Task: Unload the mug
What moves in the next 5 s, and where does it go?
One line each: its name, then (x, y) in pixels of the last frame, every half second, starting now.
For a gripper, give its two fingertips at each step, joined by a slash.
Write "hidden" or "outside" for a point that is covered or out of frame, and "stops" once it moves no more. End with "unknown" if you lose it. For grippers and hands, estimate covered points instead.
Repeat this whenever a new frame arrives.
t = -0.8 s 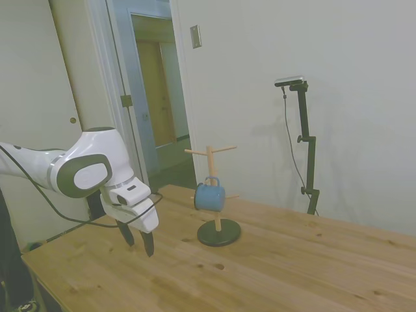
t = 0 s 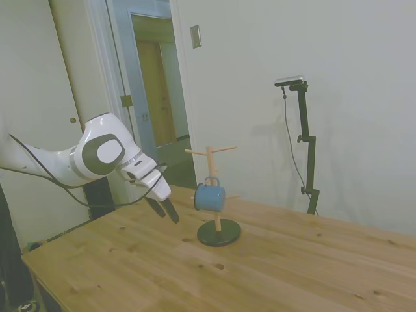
blue enamel mug: (210, 196) (210, 196) (210, 196) (210, 196) (210, 196) (209, 196) (207, 196) (204, 194) (199, 192) (195, 191) (185, 193)
gripper: (177, 216)/(165, 212) (184, 201)/(177, 199) (192, 194)/(189, 192) (201, 197)/(198, 195) (207, 199)/(204, 196) (207, 199)/(206, 197) (206, 197)/(206, 196) (204, 195)/(203, 195) (199, 190)/(199, 190) (195, 191)/(195, 191) (190, 197)/(190, 197)

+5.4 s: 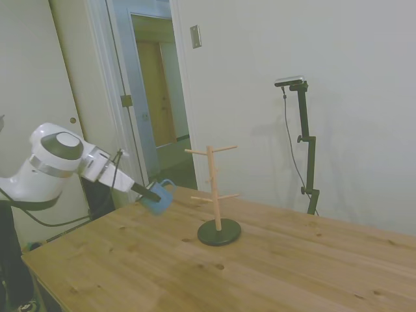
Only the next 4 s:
blue enamel mug: (157, 198) (144, 207) (137, 223) (149, 229) (152, 234) (155, 237) stops
gripper: (152, 197)/(152, 197) (150, 209)/(150, 209) (149, 226)/(149, 226) (158, 228)/(158, 228) (161, 234)/(161, 234) (164, 236)/(164, 236) (163, 241)/(163, 241) (164, 234)/(158, 232) (145, 207)/(132, 204)

